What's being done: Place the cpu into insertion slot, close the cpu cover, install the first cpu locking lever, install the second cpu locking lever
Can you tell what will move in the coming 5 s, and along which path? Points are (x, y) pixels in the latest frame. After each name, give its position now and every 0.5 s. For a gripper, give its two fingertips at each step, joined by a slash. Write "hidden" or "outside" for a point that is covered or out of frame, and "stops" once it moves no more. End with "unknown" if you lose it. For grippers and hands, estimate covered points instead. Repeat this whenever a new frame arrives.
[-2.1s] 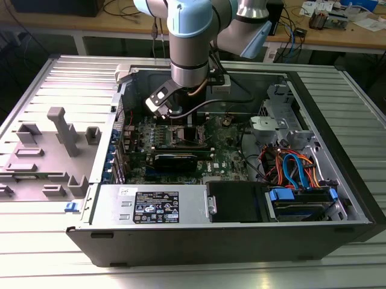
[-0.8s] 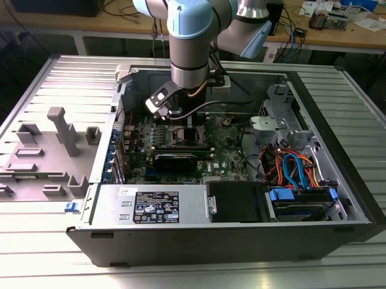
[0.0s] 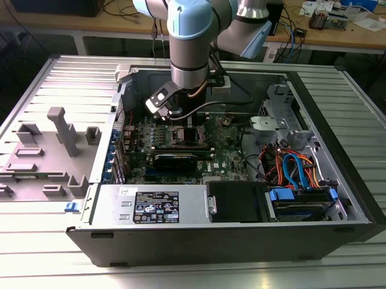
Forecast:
gripper: (189, 143)/(189, 129) (189, 143)/(189, 129) (189, 143)/(189, 129) (189, 142)/(189, 128) (189, 142)/(189, 128) (189, 142)/(189, 128) (190, 140)/(189, 126) (190, 137)/(189, 128) (189, 131)/(189, 131) stops

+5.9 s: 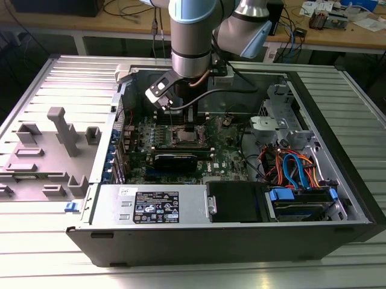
gripper: (190, 130)/(190, 130) (190, 128)/(190, 127) (190, 123)/(190, 123) (190, 120)/(190, 120) (191, 120)/(191, 120) (194, 121)/(194, 120) (194, 119)/(194, 119) stops

